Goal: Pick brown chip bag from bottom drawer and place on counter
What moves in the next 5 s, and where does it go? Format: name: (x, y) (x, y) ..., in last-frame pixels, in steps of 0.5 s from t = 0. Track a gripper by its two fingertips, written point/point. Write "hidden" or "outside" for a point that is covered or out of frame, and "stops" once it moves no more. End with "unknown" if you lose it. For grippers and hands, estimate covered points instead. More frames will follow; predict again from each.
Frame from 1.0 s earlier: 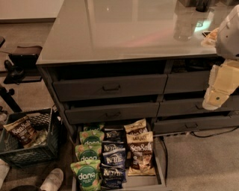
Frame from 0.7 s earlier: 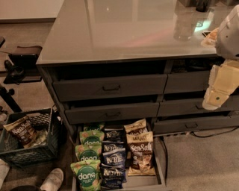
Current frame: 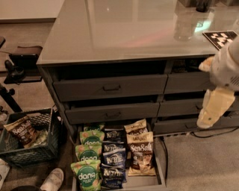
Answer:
robot gripper: (200, 68)/(202, 126) (191, 85)/(194, 138) (183, 103)/(186, 151) (178, 107)/(181, 153) (168, 119)/(167, 160) (162, 122)/(160, 159) (160, 122)/(159, 156) (155, 122)/(154, 154) (150, 123)/(149, 153) (147, 125)/(147, 152) (145, 126)/(146, 152)

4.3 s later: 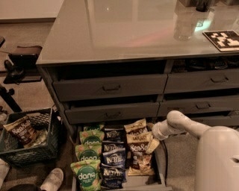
brown Sea Salt chip bag: (141, 154) (141, 154) (141, 154) (141, 154) (141, 154) (141, 156) (141, 159) (141, 161) (141, 161) (141, 160) (144, 147)
robot gripper: (148, 124)/(148, 152) (145, 126)/(146, 152) (143, 127)/(145, 152) (141, 129)/(143, 152) (140, 131)/(142, 154) (140, 133)/(141, 154) (139, 137)/(140, 152) (137, 142)/(139, 148) (138, 143)/(140, 146) (140, 141)/(142, 145) (147, 135)/(149, 139)

